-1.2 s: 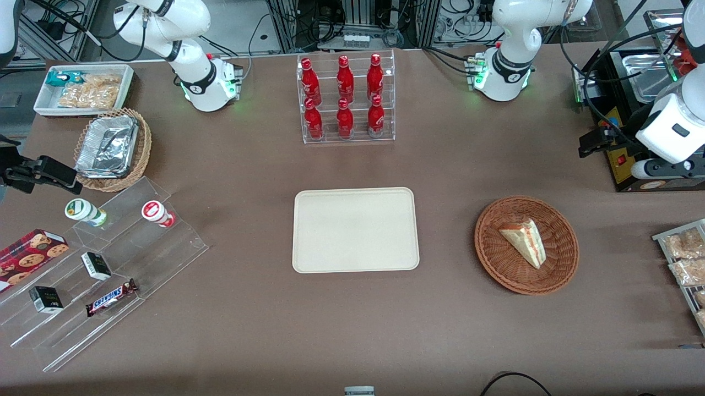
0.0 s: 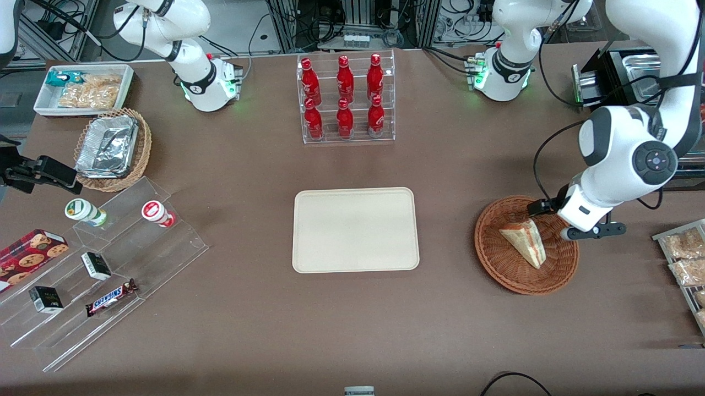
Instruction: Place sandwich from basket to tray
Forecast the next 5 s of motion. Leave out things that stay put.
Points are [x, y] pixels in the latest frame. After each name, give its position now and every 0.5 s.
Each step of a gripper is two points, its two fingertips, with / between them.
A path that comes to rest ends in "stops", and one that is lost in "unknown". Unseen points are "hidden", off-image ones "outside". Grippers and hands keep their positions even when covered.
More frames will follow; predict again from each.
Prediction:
triangular sandwich: [525, 242] [525, 242] [525, 242] [525, 243] [511, 244] [468, 238] [415, 230] [366, 223] [360, 222] stops
gripper: [532, 214]/[565, 210] [517, 237]/[541, 219] [515, 240]/[536, 220] [513, 239]/[526, 227] [518, 232]/[522, 229] [458, 225]/[462, 223] [388, 211]/[392, 209] [360, 210]/[364, 209] [350, 212]/[366, 209] [363, 213]/[395, 204] [432, 217]/[466, 207]

